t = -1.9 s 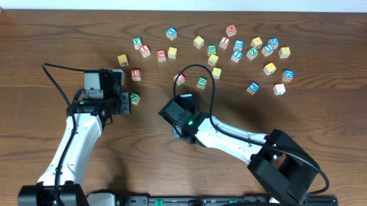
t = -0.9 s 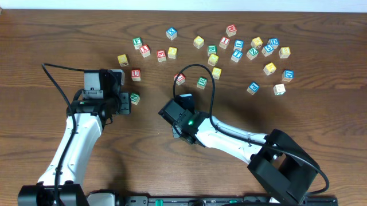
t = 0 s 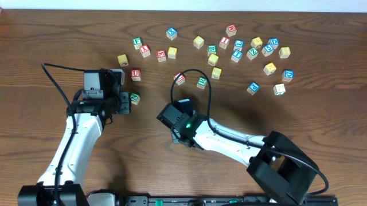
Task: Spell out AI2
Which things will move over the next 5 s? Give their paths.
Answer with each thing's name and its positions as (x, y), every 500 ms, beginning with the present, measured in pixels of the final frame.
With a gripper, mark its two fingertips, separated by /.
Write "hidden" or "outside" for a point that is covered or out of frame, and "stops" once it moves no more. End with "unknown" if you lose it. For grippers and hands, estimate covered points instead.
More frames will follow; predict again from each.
robot's left gripper: (124, 99)/(125, 99) (124, 98)/(125, 98) (124, 98)/(125, 98) (137, 104)/(138, 104) (151, 106)/(152, 106) (154, 118)/(155, 118) (171, 130)/(172, 131) (186, 135)/(187, 135) (185, 132)/(186, 132) (184, 128)/(185, 129) (183, 127)/(184, 128)
robot's right gripper: (185, 128)/(185, 128) (183, 111)/(183, 111) (215, 94)/(215, 94) (217, 96)/(217, 96) (219, 96)/(219, 96) (233, 89)/(233, 89) (249, 84)/(249, 84) (248, 87)/(248, 87) stops

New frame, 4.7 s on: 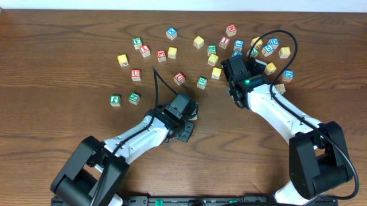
robot's left gripper: (184, 129)/(185, 129) (183, 126)/(183, 126) (182, 123)/(183, 123) (182, 122)/(182, 123) (182, 122)/(183, 122) (182, 122)/(183, 122) (183, 121)/(183, 122) (183, 125)/(184, 125) (179, 119)/(180, 120) (158, 108)/(159, 108) (158, 111)/(159, 111)

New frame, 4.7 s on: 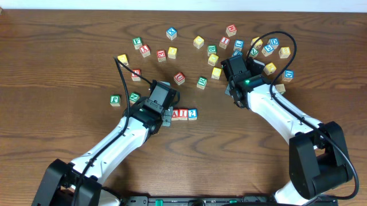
robot's left gripper: (158, 108)/(159, 109) (159, 109)/(160, 109) (162, 110)/(163, 110) (166, 111)/(167, 112) (167, 112)/(168, 112) (168, 112)/(169, 113) (168, 113)/(169, 113) (169, 113)/(170, 114) (169, 113)/(170, 114) (169, 113)/(170, 114) (155, 108)/(156, 108)

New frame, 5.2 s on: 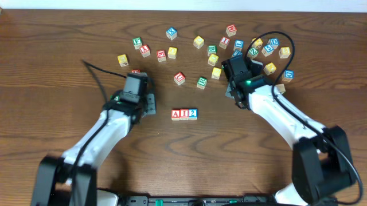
robot's left gripper: (146, 100)/(146, 100) (124, 88)/(149, 88) (119, 89)/(146, 89) (119, 89)/(147, 89) (118, 91)/(145, 91) (110, 106)/(139, 105) (95, 121)/(125, 120) (97, 111)/(125, 110) (100, 114)/(126, 113) (104, 117)/(129, 117) (104, 117)/(129, 117)
robot's right gripper: (244, 89)/(244, 89) (247, 75)/(278, 83) (255, 87)/(289, 95) stops

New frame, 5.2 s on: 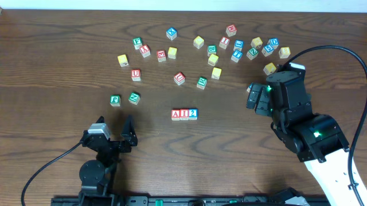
robot's right gripper: (255, 88)/(289, 95) (256, 89)/(290, 96) (277, 70)/(312, 78) (265, 101)/(301, 98) (264, 112)/(298, 110) (262, 117)/(295, 116) (267, 115)/(298, 117) stops

